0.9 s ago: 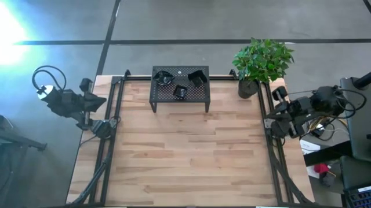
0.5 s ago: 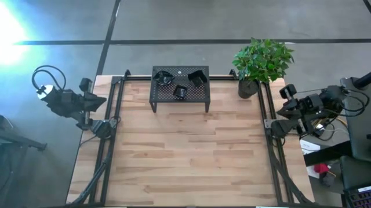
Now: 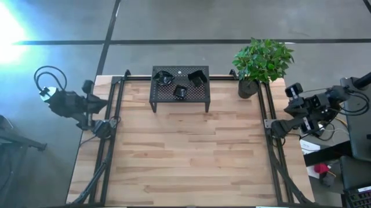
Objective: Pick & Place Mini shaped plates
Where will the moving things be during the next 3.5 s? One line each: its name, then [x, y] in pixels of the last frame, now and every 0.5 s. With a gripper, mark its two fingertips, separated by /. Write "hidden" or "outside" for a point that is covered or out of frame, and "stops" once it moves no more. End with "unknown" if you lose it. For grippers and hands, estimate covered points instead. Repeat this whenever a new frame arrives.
robot's left gripper: [114, 105]/[114, 105] [128, 116]/[128, 116] [140, 126]/[140, 126] [144, 130]/[144, 130] stops
robot's right gripper: [283, 110]/[283, 110] [267, 120]/[267, 120] [249, 130]/[249, 130] [241, 136]/[241, 136] stops

